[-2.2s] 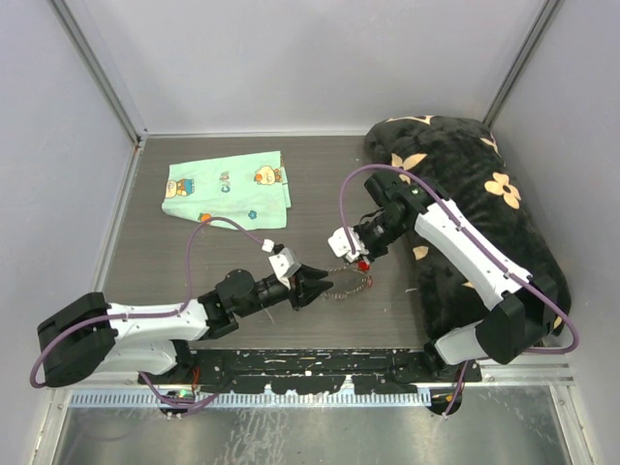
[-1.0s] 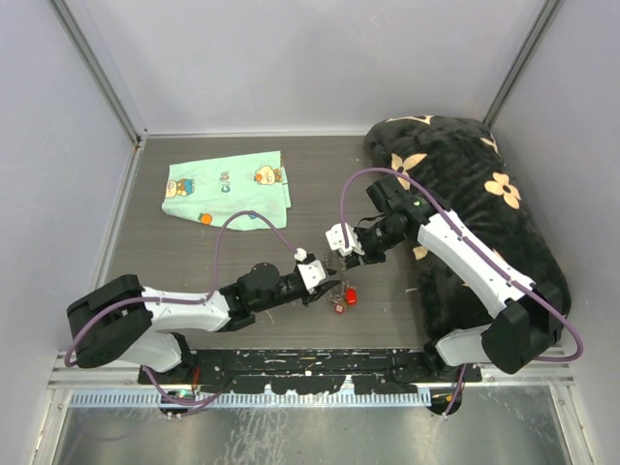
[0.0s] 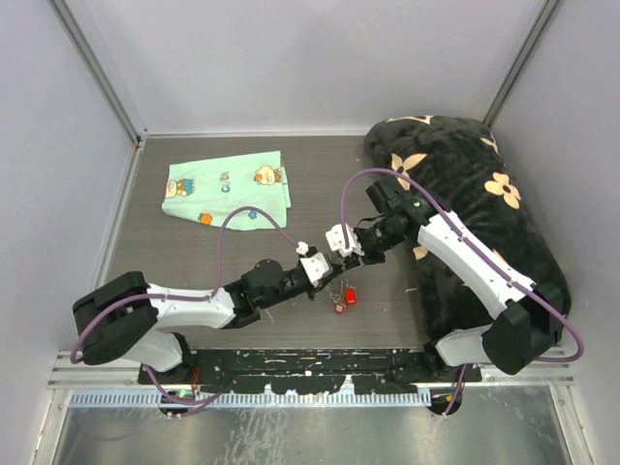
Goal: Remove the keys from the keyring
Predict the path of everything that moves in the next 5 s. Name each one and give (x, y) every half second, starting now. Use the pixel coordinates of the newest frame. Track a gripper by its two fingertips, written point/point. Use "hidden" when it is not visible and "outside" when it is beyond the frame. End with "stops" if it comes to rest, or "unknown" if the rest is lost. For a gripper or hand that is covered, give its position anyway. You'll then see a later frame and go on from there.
robot's left gripper: (342, 267)/(343, 270) (340, 267)/(341, 269) (335, 266)/(335, 268) (334, 264)/(335, 265) (334, 264)/(334, 265) (332, 266)/(333, 267) (334, 268)/(335, 269) (335, 269)/(335, 271) (335, 270)/(336, 271) (333, 269)/(335, 271) (316, 267)/(322, 279)

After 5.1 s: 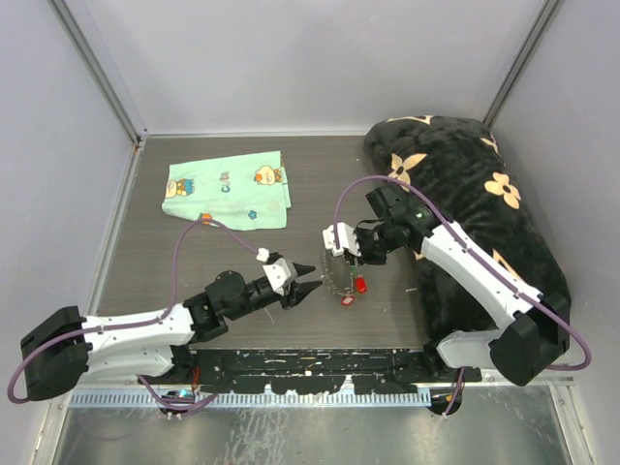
robot's left gripper: (315, 269)/(322, 281) (333, 256)/(339, 266) (341, 252)/(345, 259) (345, 255)/(346, 258) (343, 255)/(344, 256) (331, 262)/(332, 263) (329, 257)/(330, 259) (330, 260)/(331, 261) (332, 261)/(332, 262) (334, 263)/(334, 265) (338, 263)/(338, 264)
robot's right gripper: (351, 262)/(351, 262) (350, 249)/(350, 249) (349, 255)/(349, 255) (348, 256)/(348, 256) (348, 259)/(347, 253) (352, 260)/(349, 247) (343, 261)/(342, 256) (343, 259)/(342, 258) (342, 261)/(342, 261) (343, 265)/(340, 256) (342, 268)/(339, 259)

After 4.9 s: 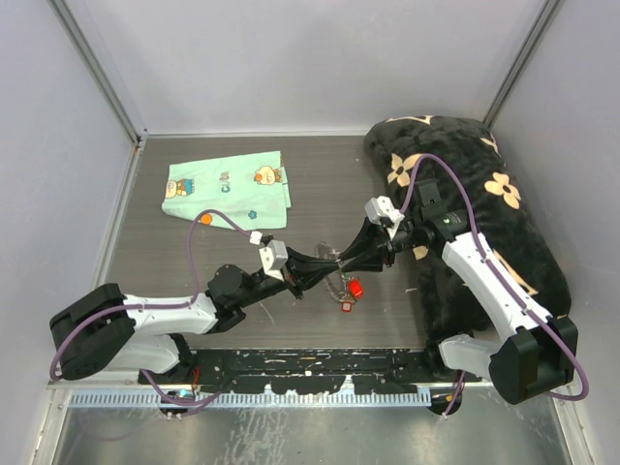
robot's left gripper: (337, 263)/(338, 264) (339, 264)/(340, 266) (330, 258)/(335, 271) (323, 271)/(327, 282) (338, 270)/(340, 276) (342, 267)/(344, 271) (343, 269)/(344, 270) (339, 272)/(340, 274) (331, 270)/(331, 272) (332, 273)/(333, 274) (333, 274)/(334, 276)
robot's right gripper: (342, 268)/(339, 259) (340, 264)/(340, 264) (343, 264)/(343, 264) (344, 266)/(344, 266) (345, 268)/(345, 268) (345, 269)/(345, 269) (344, 269)/(344, 269) (345, 270)/(344, 265) (346, 281)/(341, 268) (341, 283)/(336, 271) (338, 276)/(337, 275)

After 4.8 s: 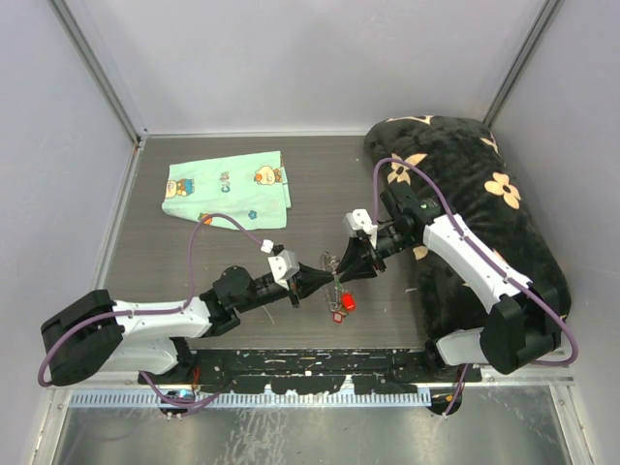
robot's left gripper: (333, 274)/(333, 276) (333, 273)/(334, 276) (307, 269)/(314, 286) (314, 276)/(319, 289) (324, 274)/(329, 285) (332, 274)/(336, 282) (335, 275)/(336, 276) (330, 277)/(331, 279) stops
robot's right gripper: (339, 280)/(336, 272) (339, 275)/(339, 275) (345, 280)/(345, 280) (346, 271)/(346, 271) (342, 271)/(342, 271) (339, 275)/(339, 275) (340, 276)/(340, 276) (352, 268)/(347, 250) (345, 276)/(338, 258) (341, 274)/(335, 262) (339, 281)/(335, 272)

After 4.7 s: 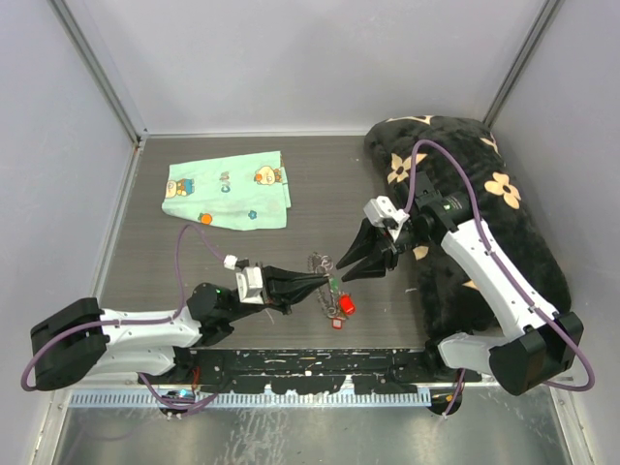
metal keyring with red and green key tags: (330, 290) (333, 289) (336, 287) (340, 286) (343, 287) (340, 291) (341, 291) (349, 293) (350, 292) (345, 291) (335, 287)
robot's left gripper: (327, 275)/(327, 277) (331, 275)/(332, 277) (330, 271)/(331, 278) (299, 270)/(304, 281) (319, 280)/(323, 290) (334, 271)/(338, 280) (340, 266)/(343, 274) (341, 268)/(343, 273) (341, 269)/(343, 274) (344, 273)/(345, 274) (336, 274)/(336, 276)
robot's right gripper: (341, 278)/(336, 267) (338, 282)/(334, 275) (335, 277)/(335, 277) (341, 275)/(341, 275) (350, 265)/(350, 265) (349, 268)/(349, 268) (346, 271)/(346, 271) (346, 272)/(346, 272) (346, 273)/(346, 273) (347, 273)/(347, 273) (356, 275)/(352, 259)

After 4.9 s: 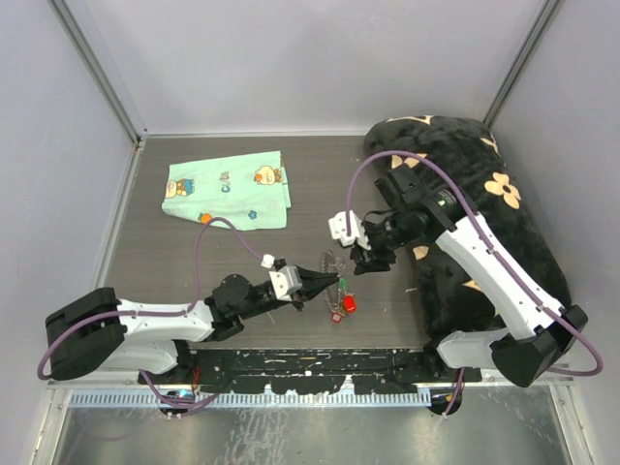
robot's left gripper: (338, 275)/(339, 276) (328, 275)/(328, 277) (331, 275)/(332, 277) (332, 274)/(333, 276) (330, 270)/(332, 279) (312, 273)/(317, 289) (324, 268)/(328, 279) (331, 267)/(334, 276) (333, 266)/(336, 272) (335, 269)/(336, 271) (331, 273)/(332, 275)
robot's right gripper: (355, 273)/(351, 259) (348, 283)/(342, 266) (342, 278)/(337, 265) (337, 277)/(334, 271) (336, 273)/(336, 273) (341, 266)/(341, 266) (338, 268)/(338, 268) (337, 269)/(337, 269) (336, 270)/(336, 270) (336, 270)/(336, 270) (347, 285)/(339, 264)

